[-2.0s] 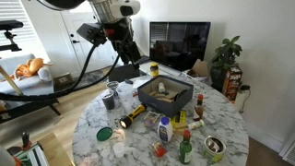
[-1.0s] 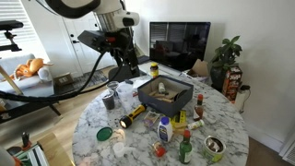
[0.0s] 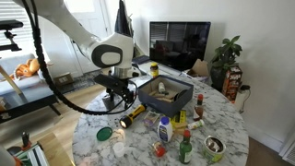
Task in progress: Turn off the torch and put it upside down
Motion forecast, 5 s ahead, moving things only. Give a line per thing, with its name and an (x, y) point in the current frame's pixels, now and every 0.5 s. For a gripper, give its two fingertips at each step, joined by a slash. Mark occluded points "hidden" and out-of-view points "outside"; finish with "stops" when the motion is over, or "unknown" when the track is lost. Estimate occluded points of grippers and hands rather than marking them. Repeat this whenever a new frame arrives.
gripper: (126, 108)/(113, 102) (128, 109)/(116, 103) (133, 114)/(124, 110) (133, 115)/(131, 114) (132, 114)/(132, 114) (132, 115)/(132, 115) (132, 115)/(132, 115) (132, 115)/(132, 115) (133, 116)/(132, 115) (133, 115)/(133, 115) (135, 111)/(132, 109)

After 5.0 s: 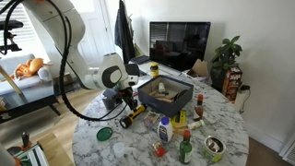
yellow and black torch: (132, 116) (132, 116) (132, 116) (132, 116) (132, 116) (131, 116) (130, 115) (129, 115) (127, 114) (127, 114) (127, 112)
gripper: (135, 111)/(132, 109) (136, 109)/(127, 106) (143, 107)/(131, 105) (146, 109)/(135, 107) (147, 110)/(136, 108) (144, 112)/(138, 110) (141, 109)/(135, 108) (136, 105)/(129, 104) (133, 102)/(126, 101) (134, 103)/(127, 102) (133, 100)/(126, 99)

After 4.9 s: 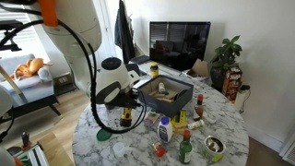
yellow and black torch: (127, 113) (130, 106) (132, 104) (133, 102) (134, 98) (134, 100) stops
gripper: (134, 100)/(126, 100) (134, 94)/(127, 94) (136, 95)/(129, 95) (136, 92)/(129, 93) (136, 89)/(129, 89) (137, 91)/(130, 91) (137, 94)/(127, 93) (138, 98)/(125, 97) (132, 109)/(119, 104) (116, 121)/(102, 117) (116, 118)/(101, 114)

